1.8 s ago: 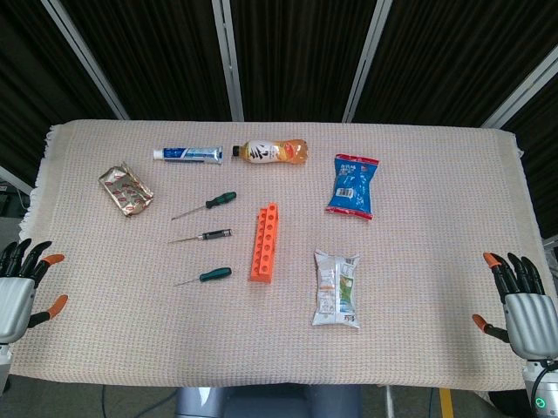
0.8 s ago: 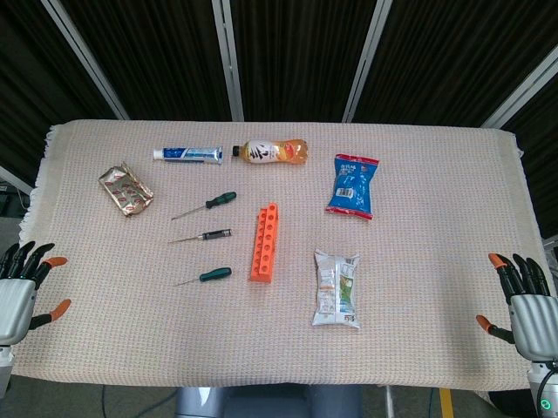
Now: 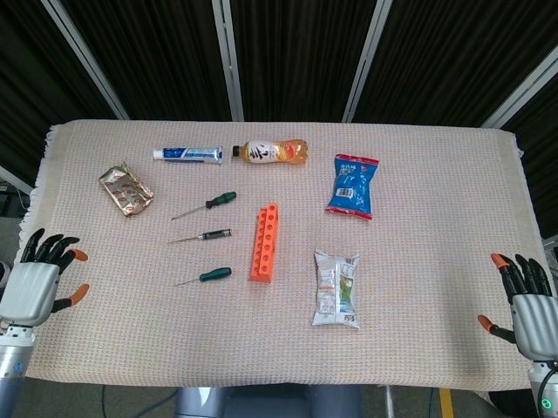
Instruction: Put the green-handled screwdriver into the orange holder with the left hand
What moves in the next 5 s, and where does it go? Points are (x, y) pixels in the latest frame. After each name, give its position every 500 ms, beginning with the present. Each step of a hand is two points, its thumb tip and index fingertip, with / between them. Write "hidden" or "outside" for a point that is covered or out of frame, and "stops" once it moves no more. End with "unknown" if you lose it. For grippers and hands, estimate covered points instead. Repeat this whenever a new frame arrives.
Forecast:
left hand: (88, 285)/(86, 259) (121, 255)/(125, 228) (167, 234)/(172, 206) (190, 209)/(193, 186) (207, 210)/(210, 189) (221, 211)/(225, 191) (227, 212)/(230, 192) (226, 211)/(228, 196) (220, 212)/(222, 195) (222, 211)/(225, 197) (225, 209)/(228, 198)
right hand: (479, 316)/(492, 254) (481, 318)/(495, 255) (484, 319)/(499, 257) (492, 322)/(509, 259) (502, 324)/(524, 261) (512, 326)/(537, 264) (517, 328)/(544, 266) (518, 329)/(546, 266) (519, 329)/(547, 266) (522, 330)/(551, 268) (525, 330)/(555, 269)

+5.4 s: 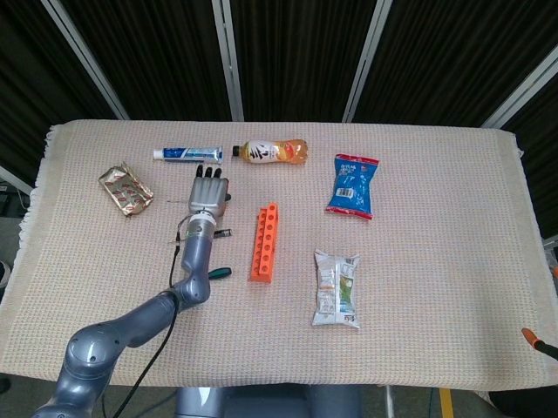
green-handled screwdriver: (207, 199) (218, 184) (234, 183) (259, 205) (261, 208) (257, 208) (262, 211) (265, 212) (267, 218) (267, 224) (265, 228)
left hand: (223, 204)/(225, 192) (230, 182)/(234, 170) (234, 185)/(240, 171) (255, 204)/(263, 191) (257, 207)/(265, 194) (252, 206)/(261, 194) (258, 209)/(266, 197) (261, 210)/(270, 199) (263, 218)/(272, 206) (264, 225)/(272, 213) (262, 229)/(270, 217)
right hand: (523, 329)/(554, 268) (518, 328)/(548, 266) (512, 327)/(540, 266) (513, 328)/(541, 267) (518, 328)/(548, 268) (519, 329)/(548, 269) (520, 330)/(550, 269) (522, 331)/(552, 271) stops

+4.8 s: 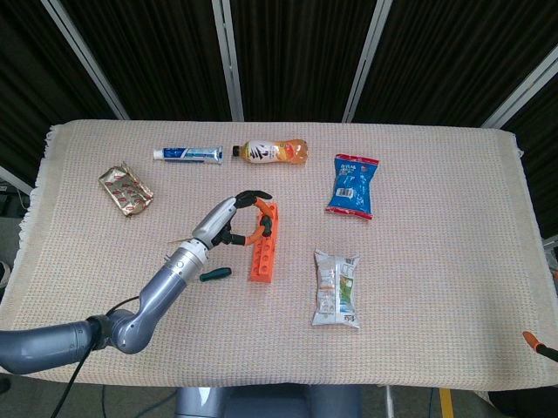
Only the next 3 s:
left hand: (263, 227)/(271, 216) (261, 231)/(269, 219) (259, 232)/(267, 221) (258, 233)/(266, 219) (253, 226)/(263, 197) (224, 212)/(235, 184) (124, 245)/(129, 217)
right hand: (524, 333)/(555, 272) (525, 333)/(555, 272) (526, 333)/(556, 272) (526, 333)/(556, 272) (526, 333)/(556, 272) (523, 328)/(552, 267) (494, 313)/(513, 252)

